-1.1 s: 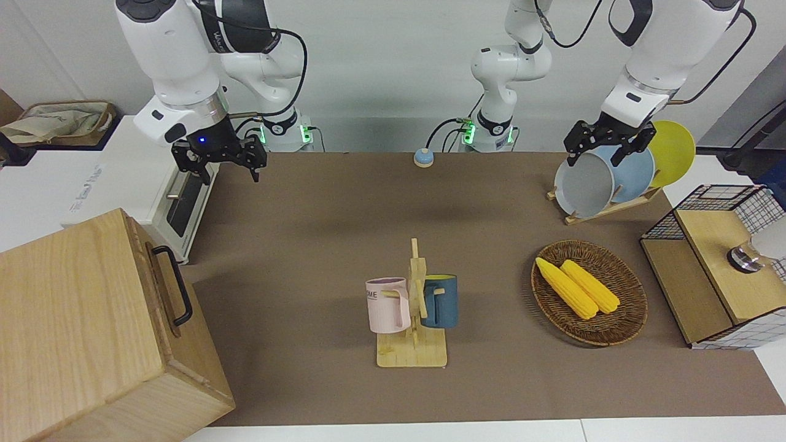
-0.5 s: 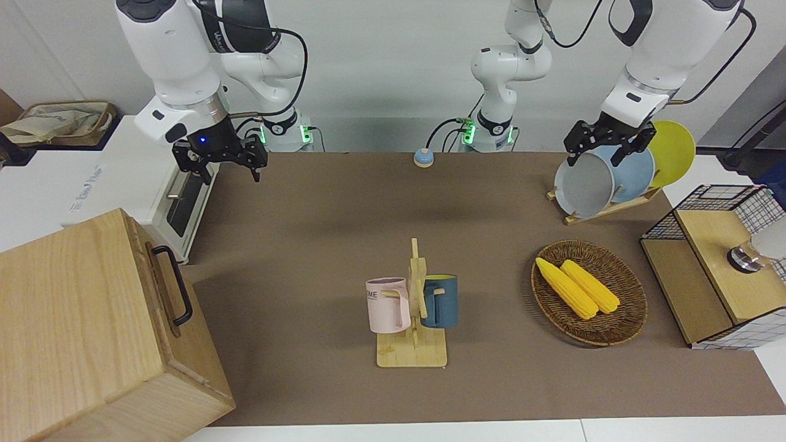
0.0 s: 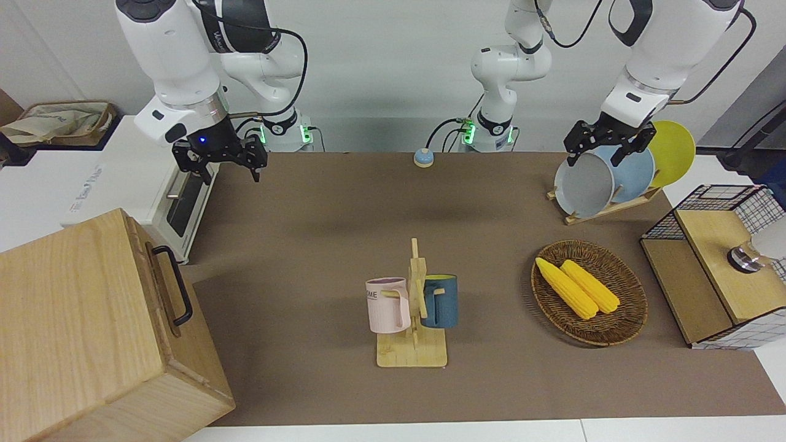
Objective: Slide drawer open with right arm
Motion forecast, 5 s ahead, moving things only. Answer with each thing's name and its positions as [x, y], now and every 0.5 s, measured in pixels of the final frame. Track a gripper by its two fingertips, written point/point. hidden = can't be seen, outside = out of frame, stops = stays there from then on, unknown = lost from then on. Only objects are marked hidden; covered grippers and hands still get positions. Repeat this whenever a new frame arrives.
wooden drawer with black handle: [88, 335] [88, 335] [88, 335] [88, 335] [88, 335] [88, 335] [88, 335] [88, 335] [91, 334] [121, 320] [168, 300]
robot's right gripper: [212, 182]/[256, 179] [197, 185]/[244, 184] [183, 187]/[234, 194] [185, 213]/[231, 223] [188, 251]/[220, 264] [183, 268]/[209, 282] [170, 273]/[195, 288] [160, 280]/[175, 289] [165, 283]/[170, 287] [193, 270]/[197, 273] [247, 246]/[249, 250]

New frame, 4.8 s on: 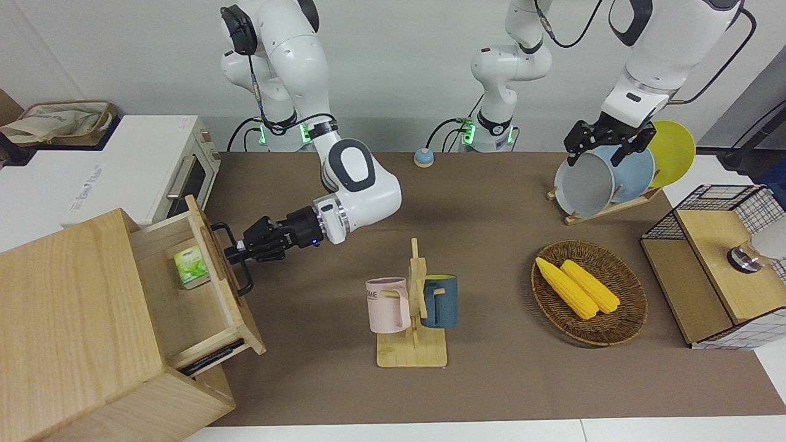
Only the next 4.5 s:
wooden drawer with black handle: [149, 308] [196, 287] [220, 276] stops
small green packet: [192, 266] [237, 247] [260, 237] stops
robot's right gripper: [225, 256]/[228, 260] [280, 232]/[282, 237] [298, 225]/[300, 229] [304, 216]/[309, 231] [310, 209]/[319, 231] [318, 191]/[342, 210] [299, 168]/[338, 181] [256, 163]/[301, 170] [204, 184]/[249, 187] [199, 202]/[244, 204]

